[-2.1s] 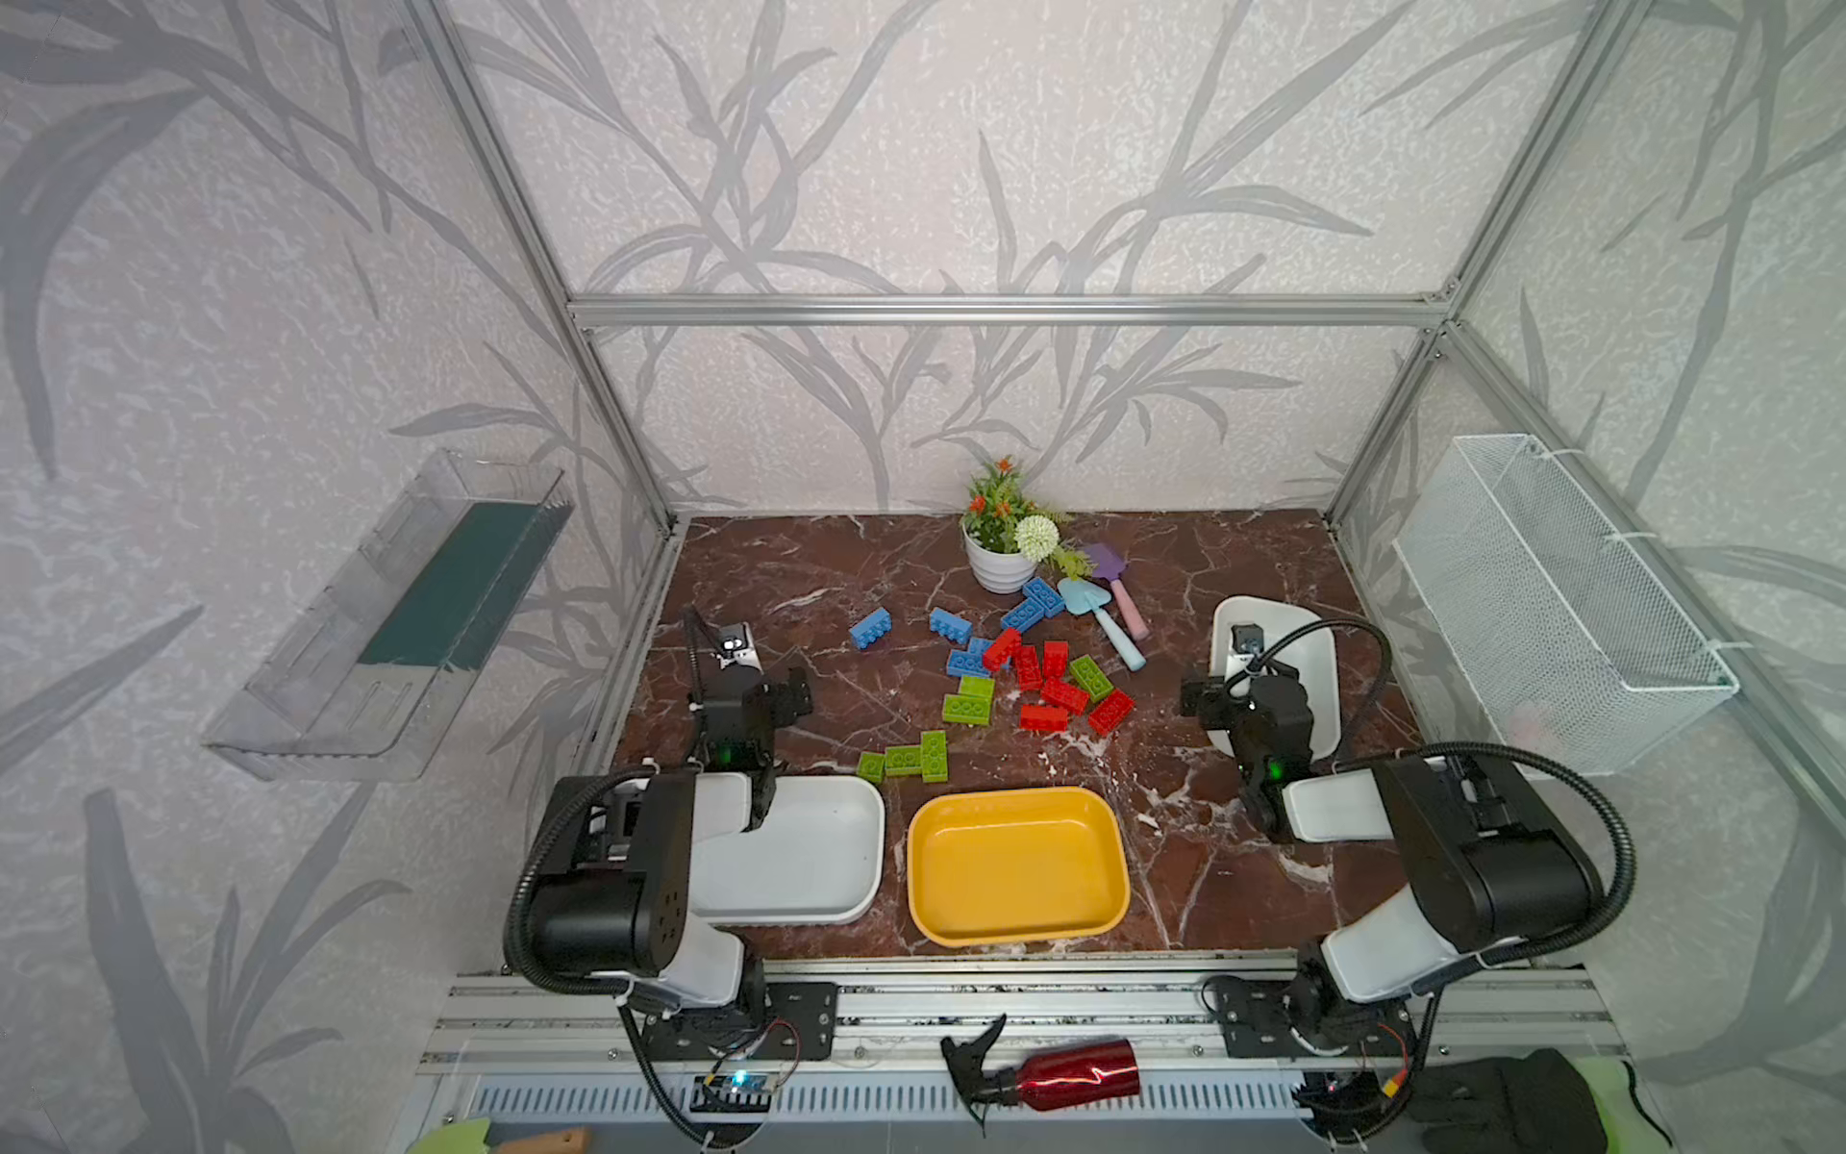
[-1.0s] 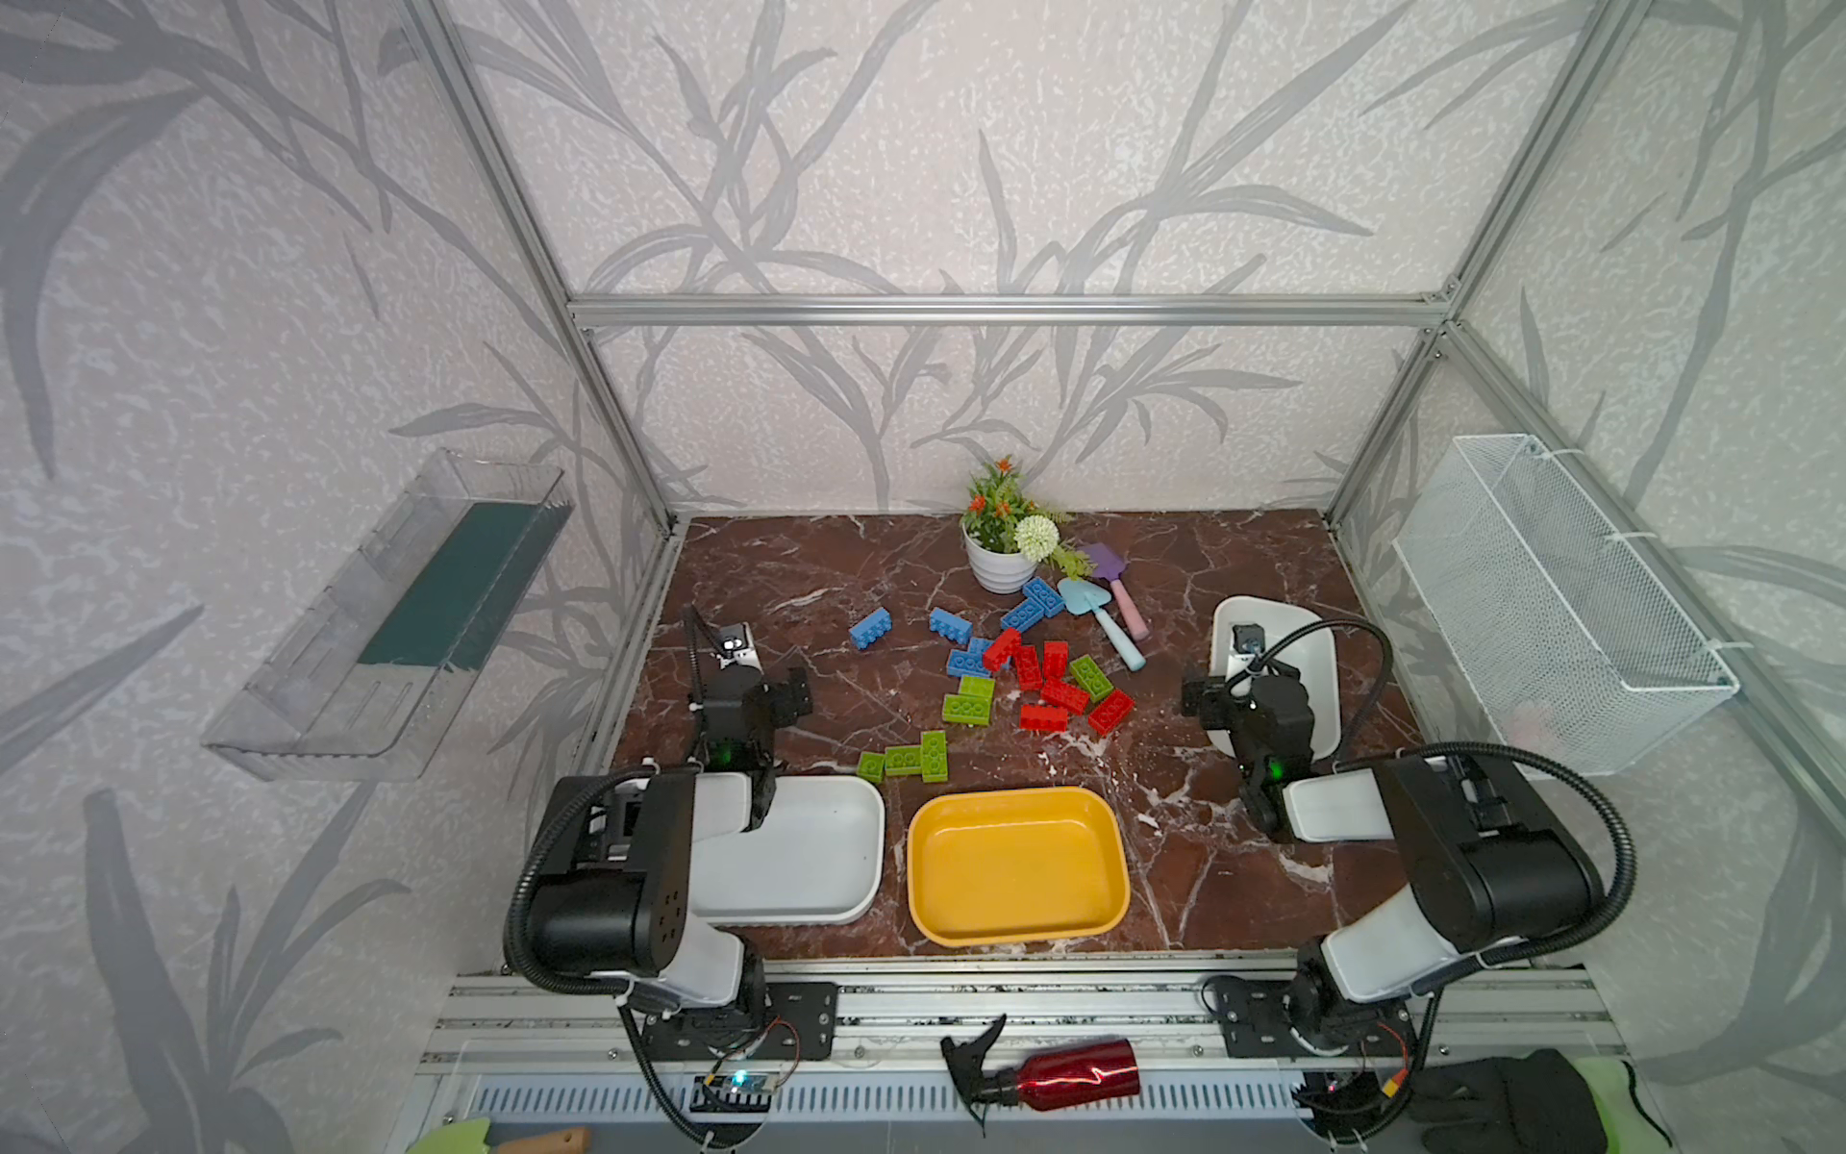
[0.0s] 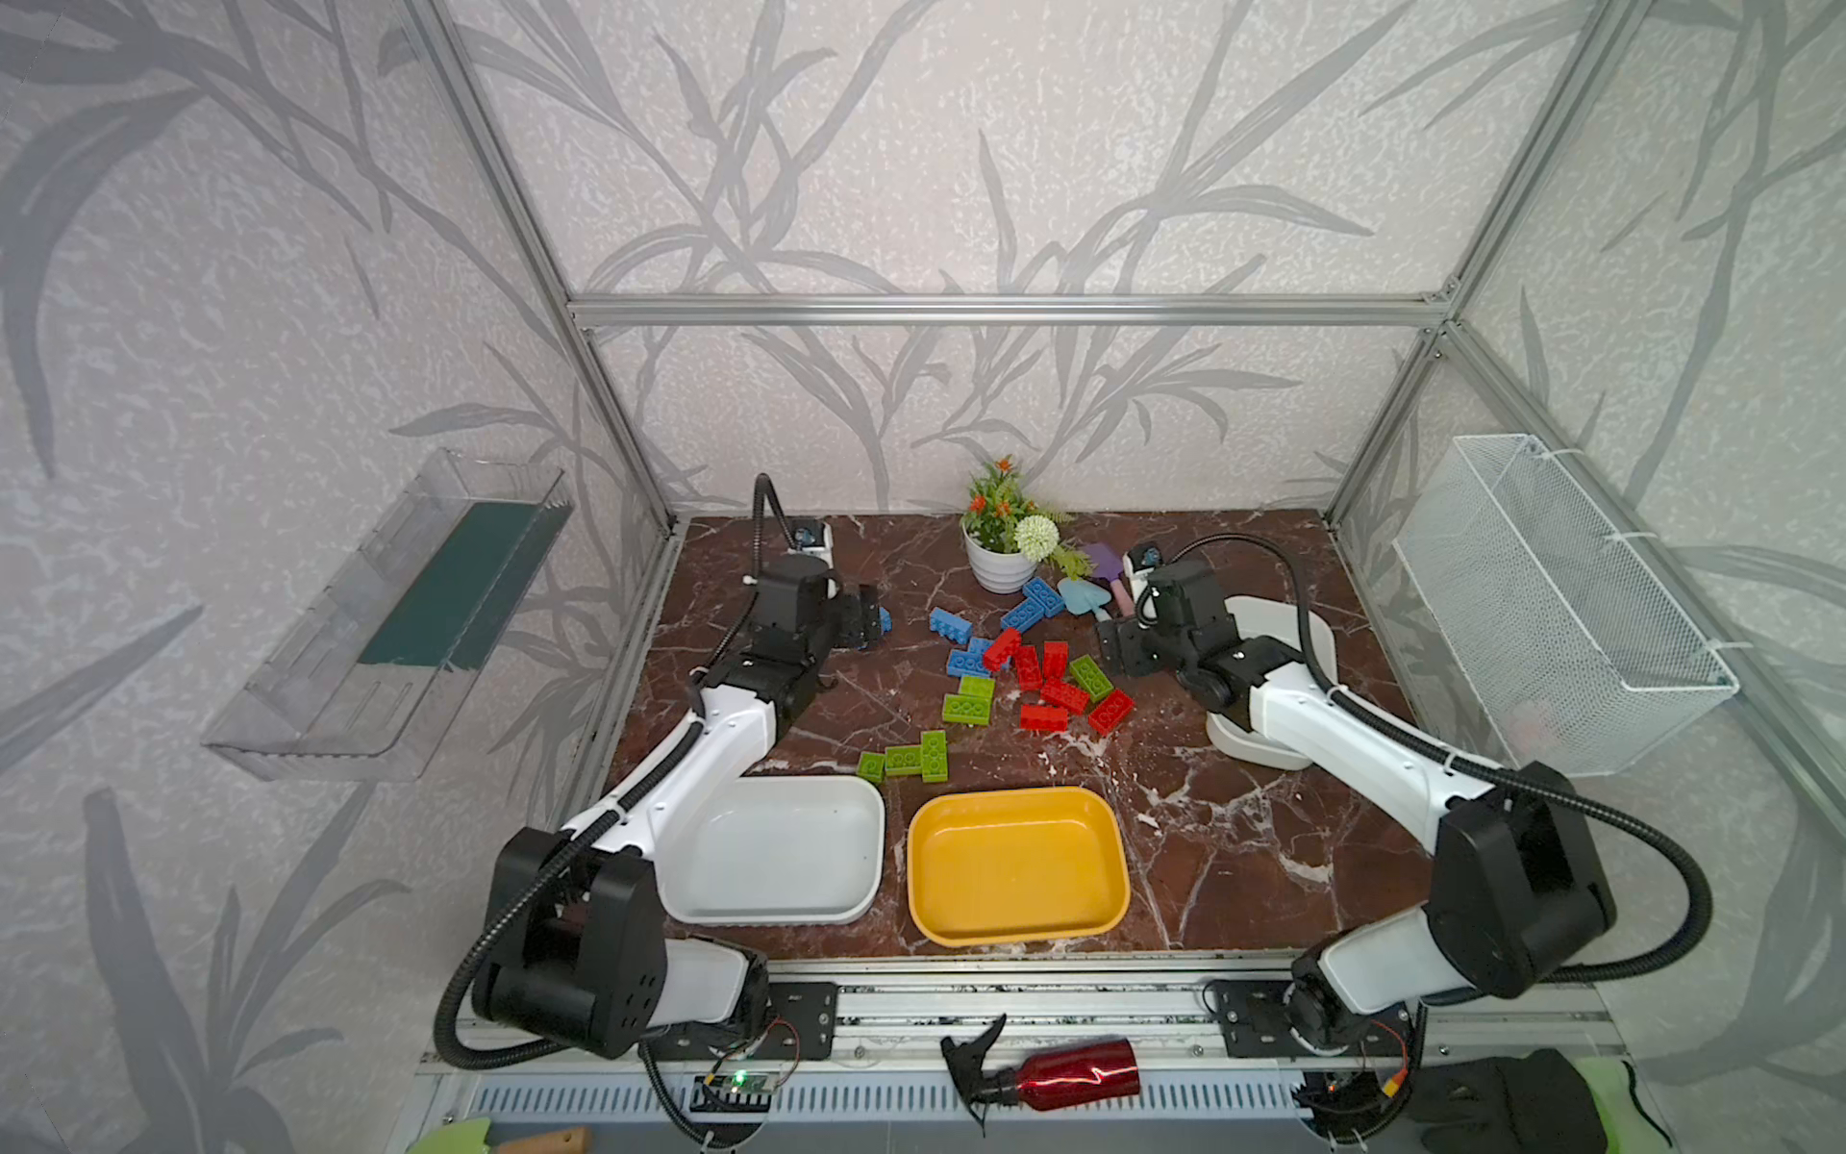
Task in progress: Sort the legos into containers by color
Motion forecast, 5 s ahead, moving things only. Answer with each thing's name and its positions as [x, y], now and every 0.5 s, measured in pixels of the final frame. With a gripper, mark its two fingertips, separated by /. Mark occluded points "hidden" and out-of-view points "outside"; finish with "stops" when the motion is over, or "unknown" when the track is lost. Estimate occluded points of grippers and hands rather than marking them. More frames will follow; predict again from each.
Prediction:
red lego brick: [1053, 661] [1053, 661] [1053, 661] [1053, 661] [1053, 661] hidden hidden [1267, 706] [1258, 721] stops
robot's left gripper: [800, 590]/[863, 588] [851, 609]/[913, 610] [840, 615]/[902, 615] [835, 614]/[898, 614] [839, 612]/[902, 613] [885, 590]/[945, 599] [1007, 599]/[1063, 629] [1009, 611]/[1067, 638] [895, 646]/[962, 647] [822, 690]/[892, 680] [772, 705]/[845, 696]
robot's right gripper: [1104, 630]/[1168, 614] [1046, 661]/[1096, 652] [1034, 651]/[1078, 649] [1037, 656]/[1067, 656] [1044, 655]/[1063, 654] [1084, 609]/[1104, 609] [1243, 648]/[1267, 652] [1212, 649]/[1266, 659] [1131, 680]/[1182, 688] [1110, 710]/[1162, 724] [1093, 716]/[1139, 732]

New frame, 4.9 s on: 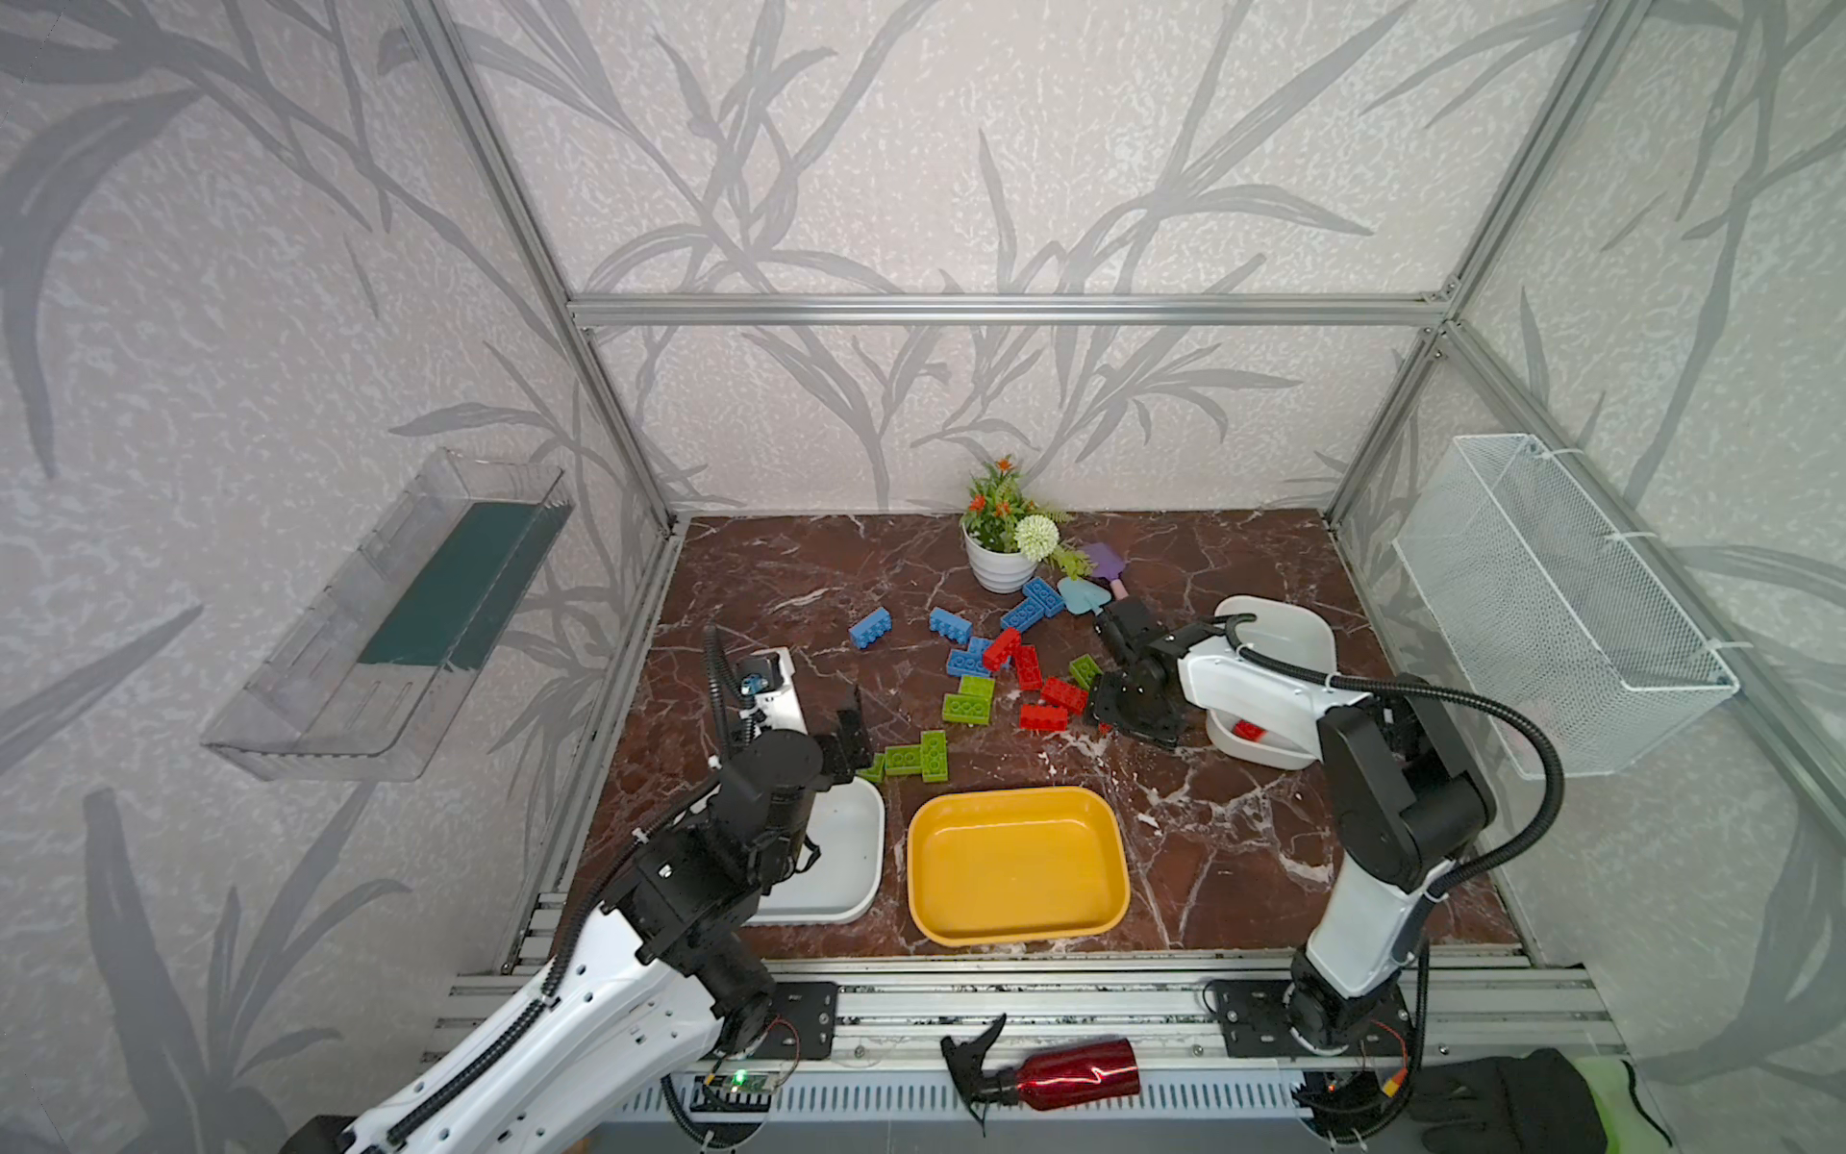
red lego brick: [1111, 713] [1144, 698] [1178, 684] [1269, 690] [1255, 710] [1255, 710] [1255, 710] hidden [1255, 710] stops
robot's left gripper: [777, 706]/[850, 697] [751, 708]/[826, 698] [758, 710]/[833, 703] [887, 656]/[955, 665] [880, 644]/[949, 649] [816, 684]/[887, 682] [779, 703]/[851, 695] [776, 707]/[848, 698] [789, 705]/[861, 699] [857, 676]/[926, 682] [946, 640]/[1009, 656]
robot's right gripper: [1095, 719]/[1144, 735] [1093, 706]/[1117, 713] [1128, 705]/[1143, 709] [1261, 675]/[1278, 683] [1196, 640]/[1246, 653] [1045, 679]/[1087, 675] [1030, 680]/[1068, 672] [1032, 692]/[1065, 684] [1057, 707]/[1075, 703] [1115, 655]/[1135, 652] [1242, 673]/[1264, 677]

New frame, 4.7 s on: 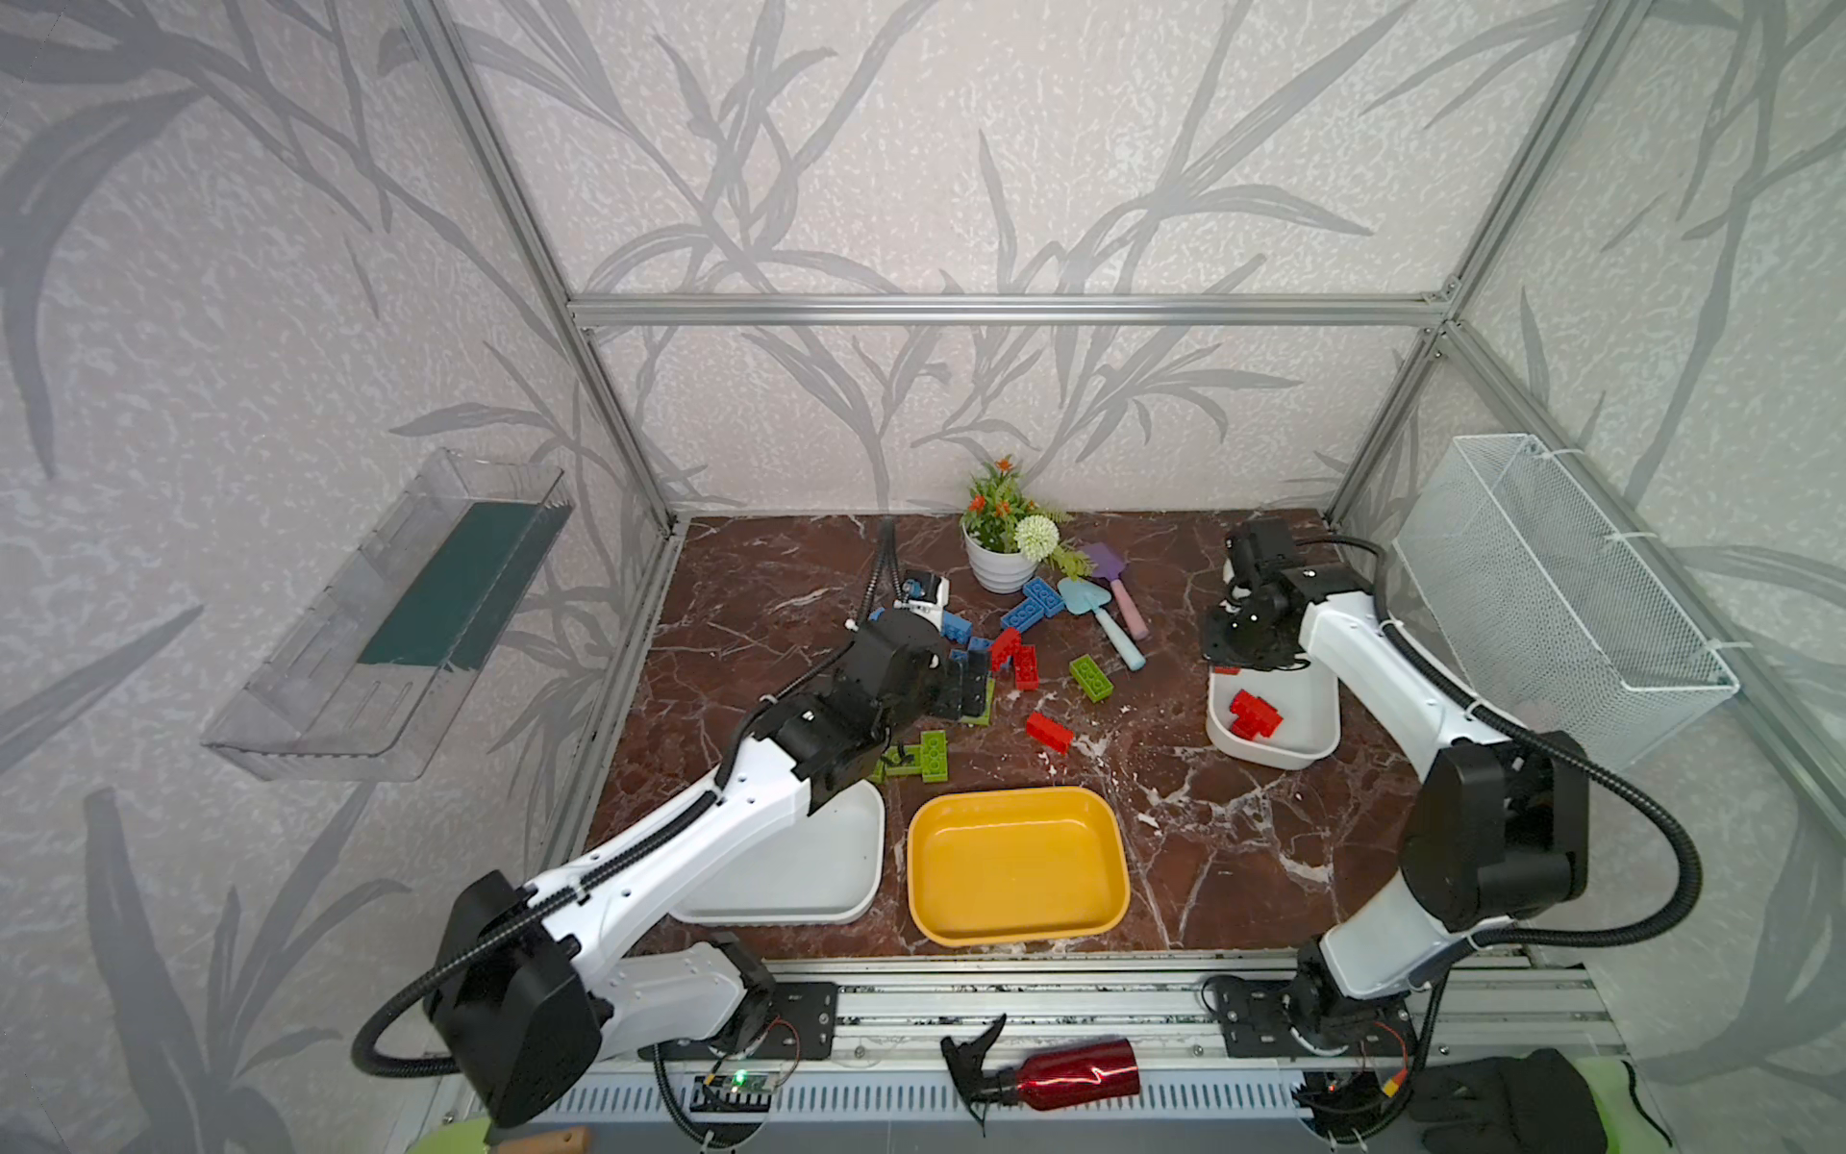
red lego brick: [1047, 733] [1047, 733] [1047, 733] [1047, 733] [1049, 736] [1090, 704] [1178, 678] [1252, 669] hidden hidden hidden
robot's left gripper: [918, 649]/[983, 662] [950, 636]/[1013, 652] [901, 648]/[968, 658] [812, 711]/[880, 707] [779, 722]/[849, 712] [818, 693]/[888, 690] [915, 621]/[981, 631] [930, 619]/[994, 630] [868, 641]/[934, 644] [790, 680]/[861, 675] [793, 683]/[864, 680]
robot's right gripper: [1208, 651]/[1229, 653] [1230, 674]/[1273, 682] [1153, 663]/[1198, 664] [1027, 712]/[1064, 698] [1034, 736]/[1060, 724] [1059, 716]/[1072, 711] [1223, 638]/[1239, 639] [1221, 645]/[1264, 651] [1037, 651]/[1076, 645] [1010, 667]/[1045, 662] [1023, 676]/[1041, 673]

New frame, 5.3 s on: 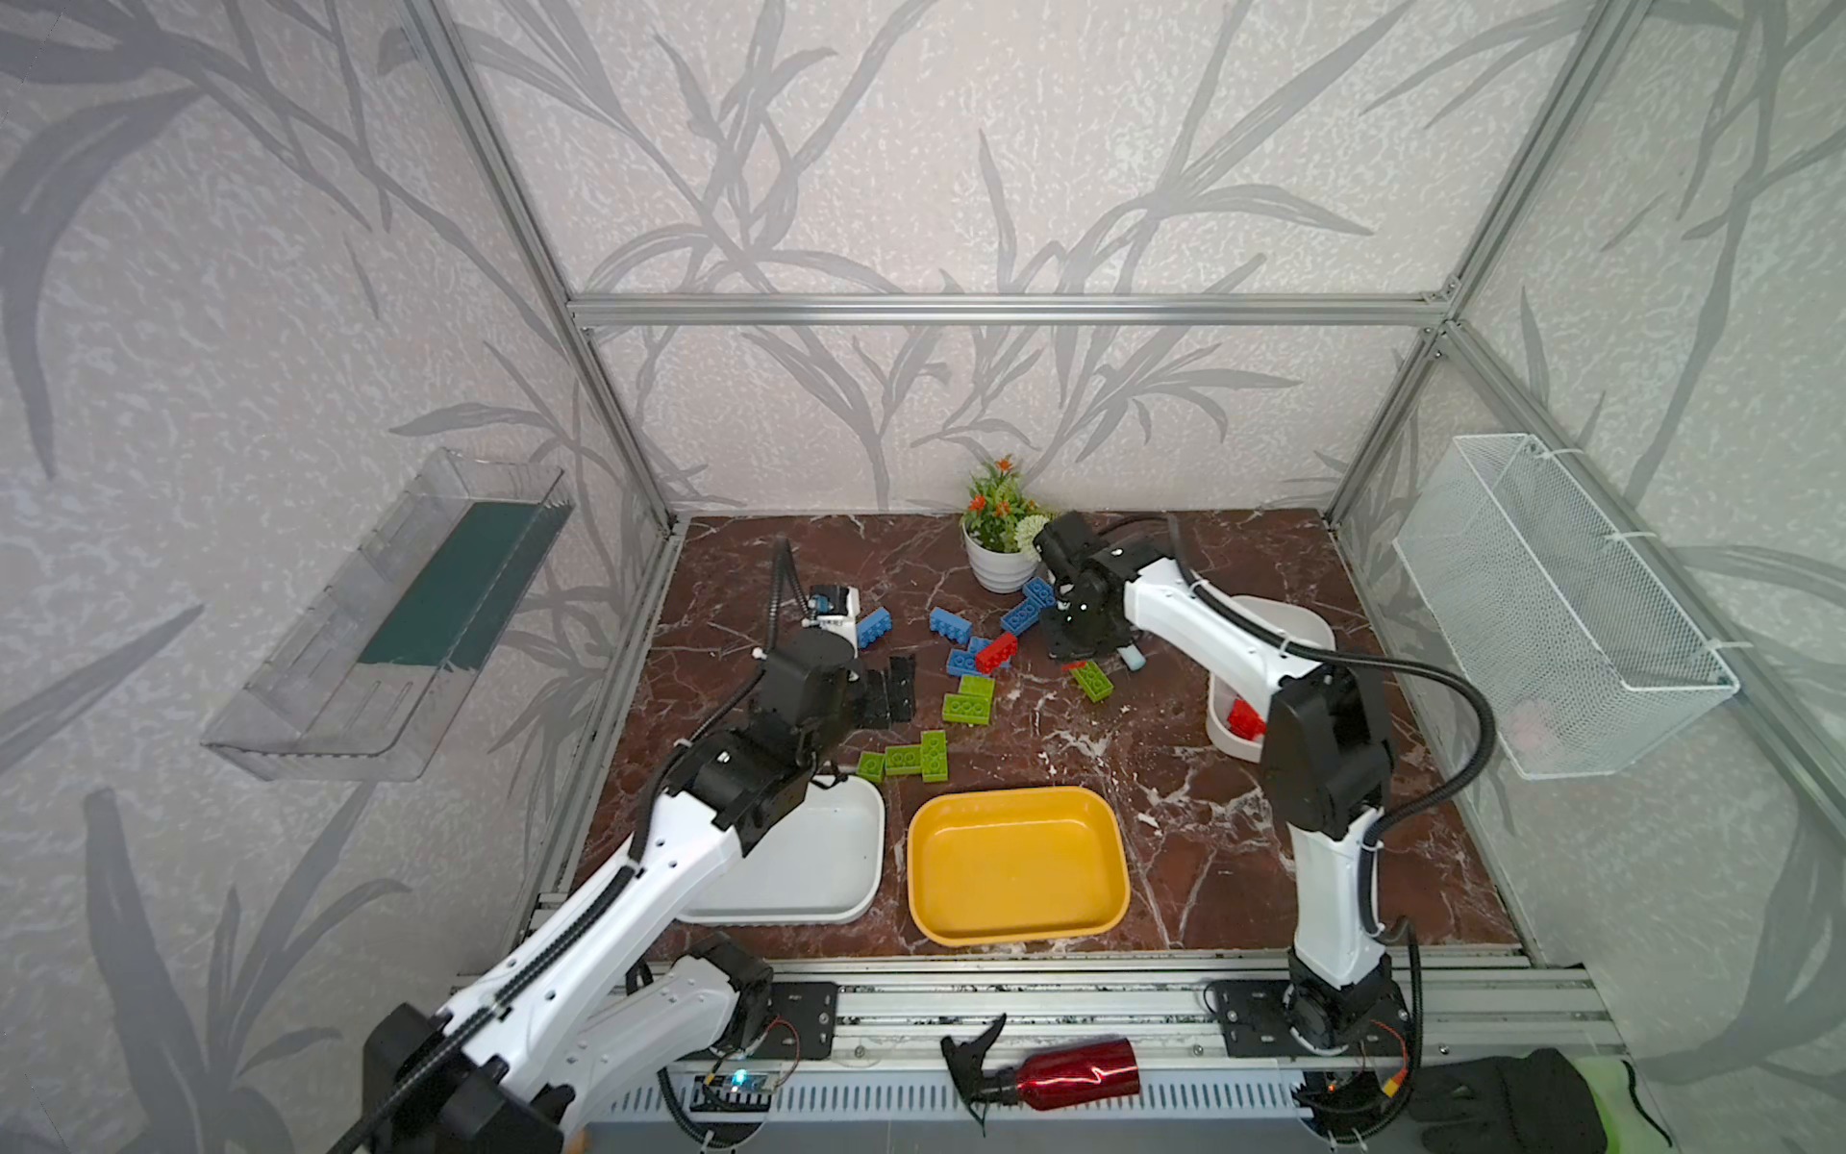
red lego brick: [995, 652] hidden hidden [995, 652] [995, 652] [997, 656] [1000, 663] [1090, 658] [1211, 649] hidden hidden
robot's left gripper: [839, 662]/[906, 664] [952, 618]/[1013, 629] [965, 609]/[1027, 620] [910, 625]/[974, 632] [819, 677]/[888, 678] [784, 695]/[856, 692] [779, 696]/[851, 693] [823, 688]/[892, 690] [949, 644]/[1008, 653] [1050, 627]/[1107, 636] [1060, 657]/[1117, 658]
robot's right gripper: [1060, 652]/[1078, 650] [1226, 663]/[1247, 667] [1237, 665]/[1281, 673] [1129, 643]/[1179, 650] [1003, 647]/[1051, 660] [975, 639]/[1020, 654] [987, 650]/[1001, 654] [1049, 634]/[1062, 639] [1247, 654]/[1262, 661] [1252, 663]/[1306, 686] [1270, 655]/[1343, 690]

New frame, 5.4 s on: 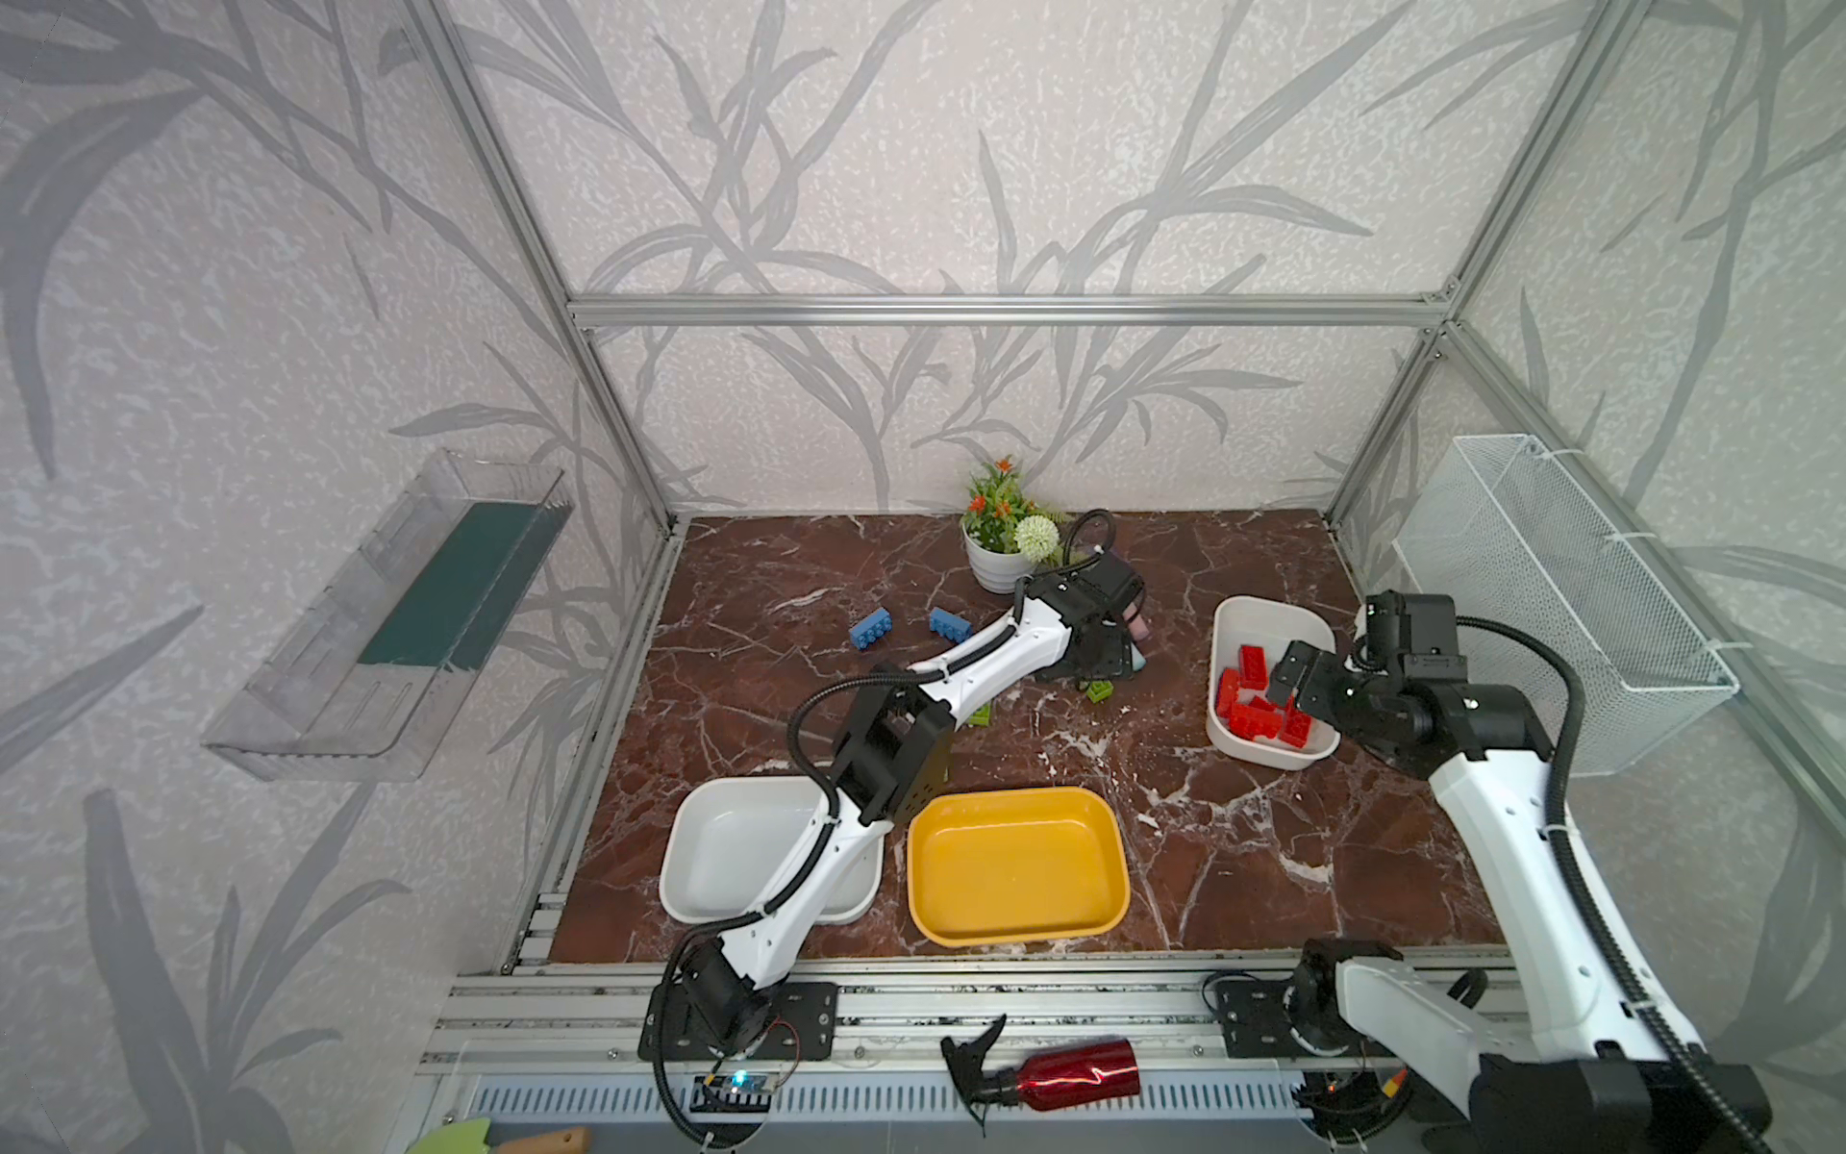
green lego brick: [1090, 678] [1088, 681] [1074, 684] hidden hidden hidden [1015, 845] stops
robot's left gripper: [1063, 669]/[1118, 667] [1058, 673]/[1104, 673] [1066, 680]/[1087, 680] [1055, 680]/[1074, 682] [1006, 717]/[1027, 722] [983, 815]/[1001, 826] [973, 796]/[1020, 824] [942, 701]/[999, 713] [959, 677]/[1011, 686] [956, 682]/[998, 691] [971, 680]/[994, 684]
robot's right gripper: [1277, 674]/[1353, 710] [1275, 690]/[1351, 724] [1275, 692]/[1351, 727] [1268, 690]/[1341, 727] [1253, 691]/[1325, 725] [1227, 710]/[1303, 736] [1237, 707]/[1315, 733] [1235, 697]/[1311, 724] [1236, 696]/[1313, 723] [1245, 700]/[1323, 728] [1247, 707]/[1328, 733]

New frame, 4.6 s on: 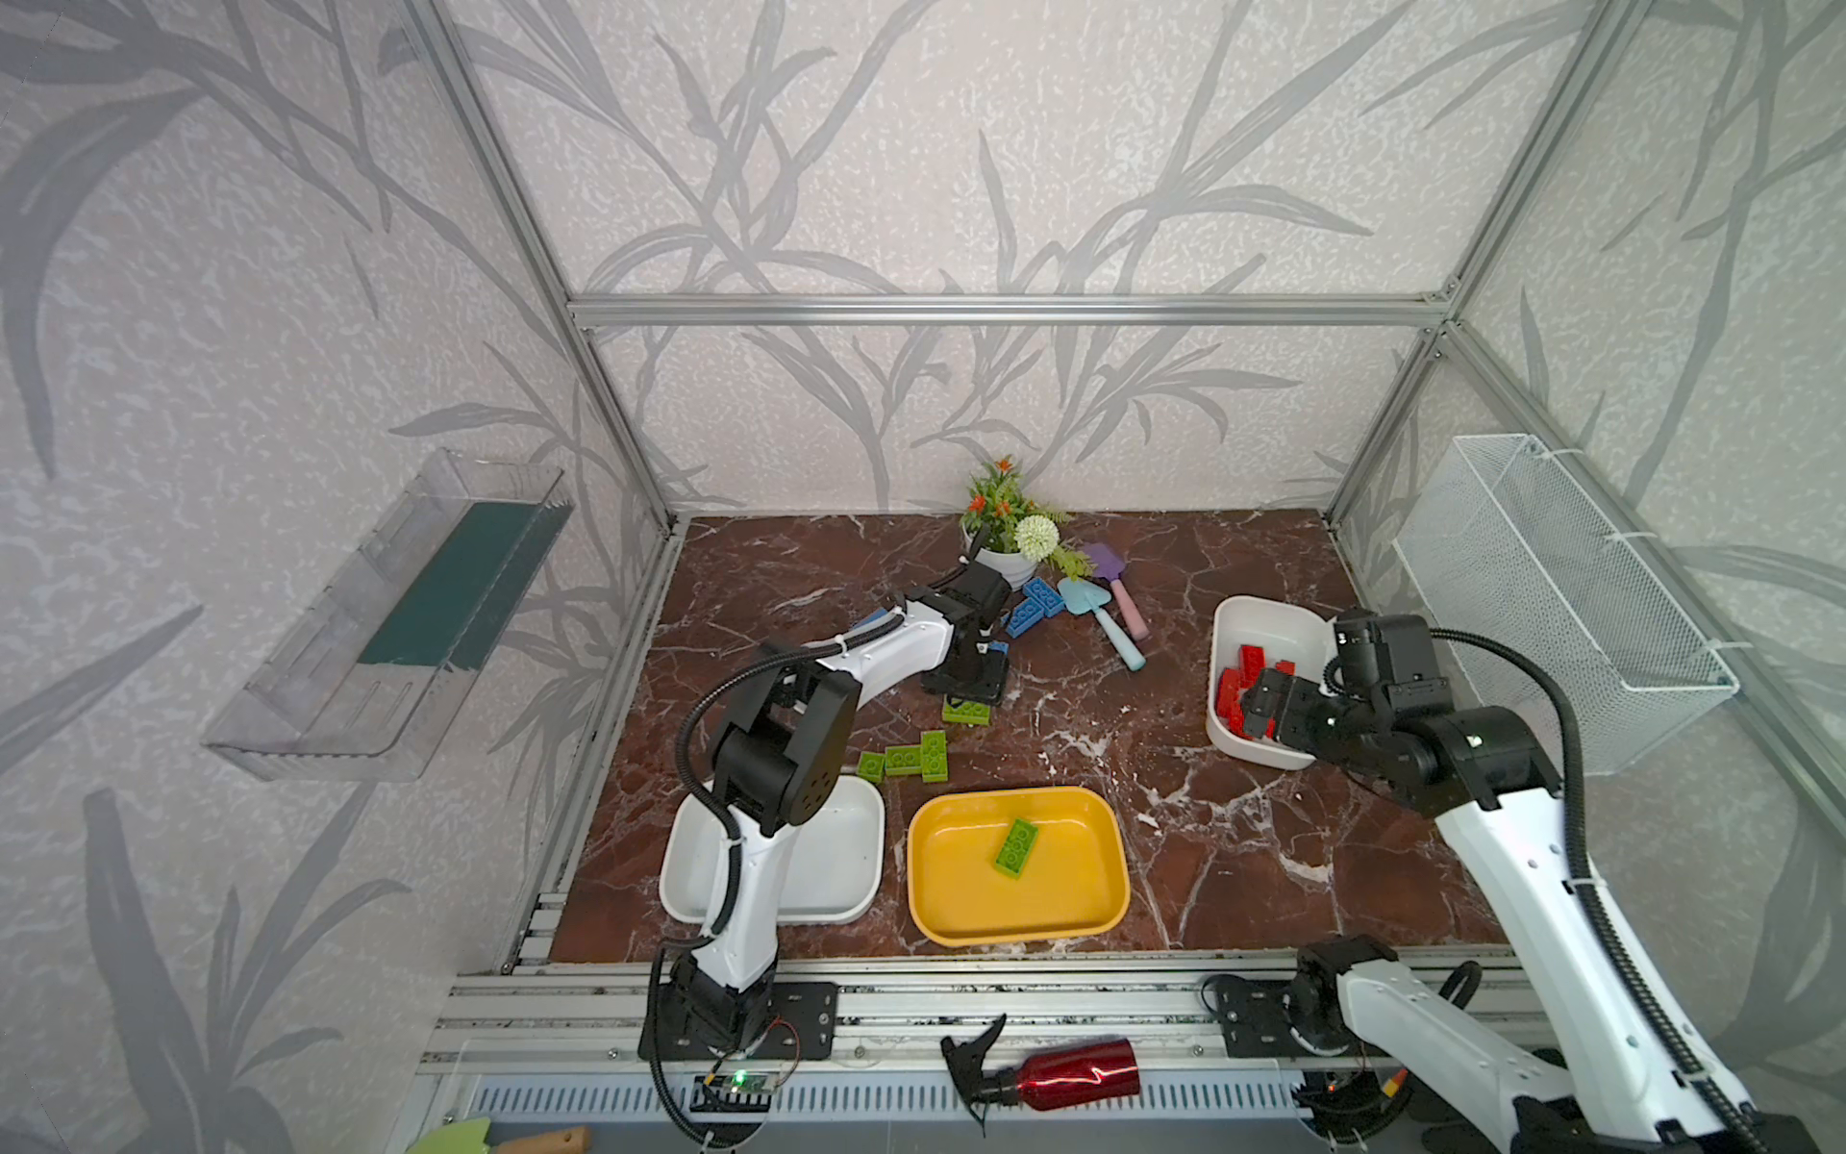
robot's left gripper: [957, 684]/[996, 691] [966, 683]/[990, 688] [978, 675]/[1006, 681] [991, 787]/[1020, 800] [1016, 838]/[1057, 861] [1007, 774]/[1068, 803] [927, 696]/[993, 704] [931, 702]/[991, 710] [938, 711]/[982, 719] [939, 705]/[979, 712] [990, 766]/[1035, 784]
robot's right gripper: [1246, 701]/[1325, 729] [1247, 708]/[1328, 732] [1246, 712]/[1326, 736] [1245, 741]/[1326, 769] [1247, 763]/[1330, 785] [1261, 771]/[1347, 790] [1250, 754]/[1335, 773] [1252, 745]/[1337, 768] [1259, 746]/[1345, 772] [1264, 748]/[1351, 775] [1252, 771]/[1335, 796]

